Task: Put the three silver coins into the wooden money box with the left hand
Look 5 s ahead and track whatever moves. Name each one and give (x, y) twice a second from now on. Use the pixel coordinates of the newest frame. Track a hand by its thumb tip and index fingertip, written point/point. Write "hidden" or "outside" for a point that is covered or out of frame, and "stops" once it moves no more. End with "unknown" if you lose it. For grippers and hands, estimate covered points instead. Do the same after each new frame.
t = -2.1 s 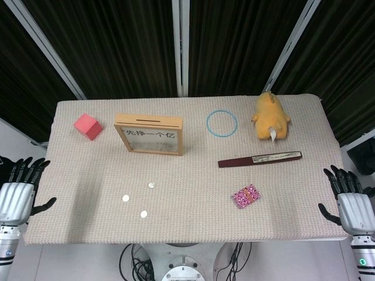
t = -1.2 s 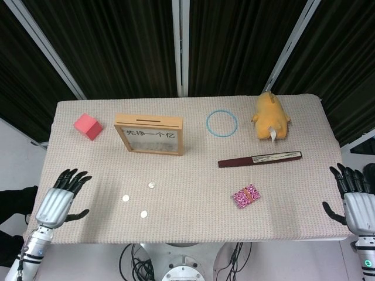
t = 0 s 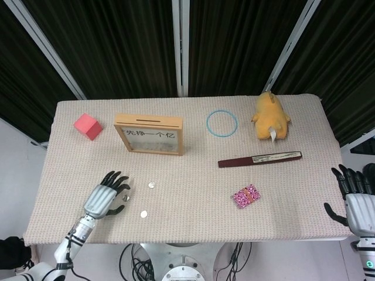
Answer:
silver coin: (126, 198) (126, 198) (126, 198) (126, 198) (126, 198) (126, 198) (126, 198) (126, 198) (125, 197) (118, 179) (117, 141)
left robot hand: (124, 207)/(129, 188) (122, 205)/(126, 193) (125, 206)/(126, 197) (124, 204)/(126, 198) (124, 201)/(126, 197) (128, 201)/(129, 197) (128, 201)/(129, 192) (128, 200)/(128, 194) (126, 198)/(126, 196) (118, 180)/(117, 177) (116, 143)/(115, 139)

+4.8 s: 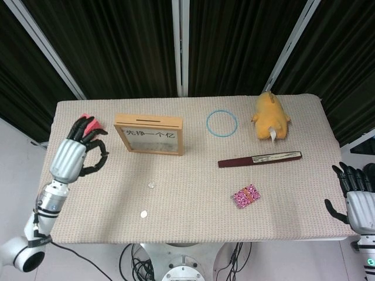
silver coin: (107, 154) (132, 121) (142, 122) (141, 121) hidden hidden hidden hidden hidden hidden hidden
left robot hand: (106, 156)/(105, 153) (132, 123)/(131, 119) (143, 124)/(142, 121) (141, 122)/(141, 119) (142, 121)/(146, 107) (138, 130)/(143, 105) (118, 186)/(125, 161) (126, 204)/(134, 183) (138, 204)/(146, 184) (144, 200)/(153, 177) (145, 197)/(152, 181)
right robot hand: (326, 200)/(333, 166) (326, 200)/(333, 166) (329, 200)/(336, 167) (330, 200)/(337, 167) (329, 200)/(337, 166) (332, 199)/(341, 165) (330, 201)/(338, 167) (332, 203)/(340, 170) stops

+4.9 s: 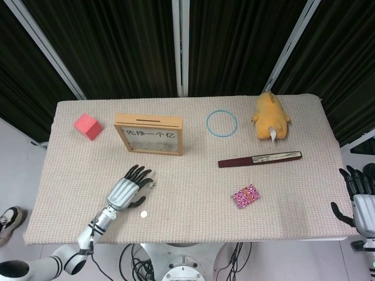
silver coin: (152, 185) (152, 185) (152, 185) (152, 185) (152, 185) (152, 185) (152, 185) (152, 185) (151, 184) (148, 183) (123, 162)
left robot hand: (145, 197)/(152, 181) (145, 196)/(153, 183) (146, 194)/(153, 184) (148, 192)/(155, 184) (150, 191)/(154, 184) (151, 188)/(154, 183) (151, 187)/(153, 182) (151, 187)/(153, 181) (151, 186)/(152, 182) (147, 185)/(148, 182) (122, 163)/(122, 160)

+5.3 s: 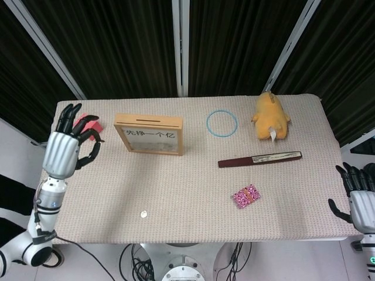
silver coin: (101, 141) (127, 116) (141, 119) (142, 119) hidden hidden hidden hidden hidden hidden hidden
left robot hand: (98, 143)/(99, 140) (126, 117)/(127, 114) (141, 120)/(141, 117) (143, 121)/(143, 109) (142, 135)/(143, 105) (123, 192)/(129, 162) (124, 217)/(133, 190) (130, 226)/(139, 206) (136, 224)/(141, 209) (138, 222)/(143, 211) (140, 220)/(144, 212)

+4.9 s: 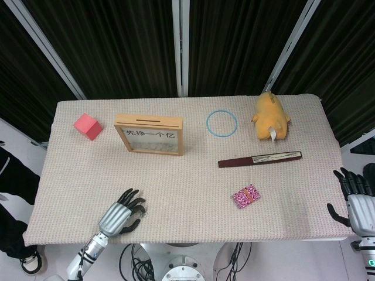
silver coin: (144, 214) (144, 214) (144, 214) (144, 214) (144, 214) (144, 214) (144, 213) (144, 212) (140, 206) (117, 170) (118, 128)
left robot hand: (139, 220)/(144, 212) (140, 220)/(145, 212) (142, 218)/(146, 212) (143, 215)/(146, 212) (144, 215)/(146, 210) (144, 215)/(145, 210) (144, 215)/(145, 211) (144, 213)/(144, 211) (140, 207)/(140, 204) (117, 171)/(116, 168) (117, 129)/(117, 126)

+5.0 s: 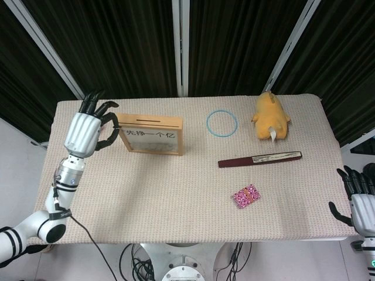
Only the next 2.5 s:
silver coin: (118, 128) (132, 121) (140, 119) (143, 121) hidden hidden
left robot hand: (117, 129)/(117, 126) (132, 123)/(132, 120) (140, 120)/(139, 117) (143, 122)/(142, 119) (142, 122)/(139, 95) (95, 182)/(96, 152)

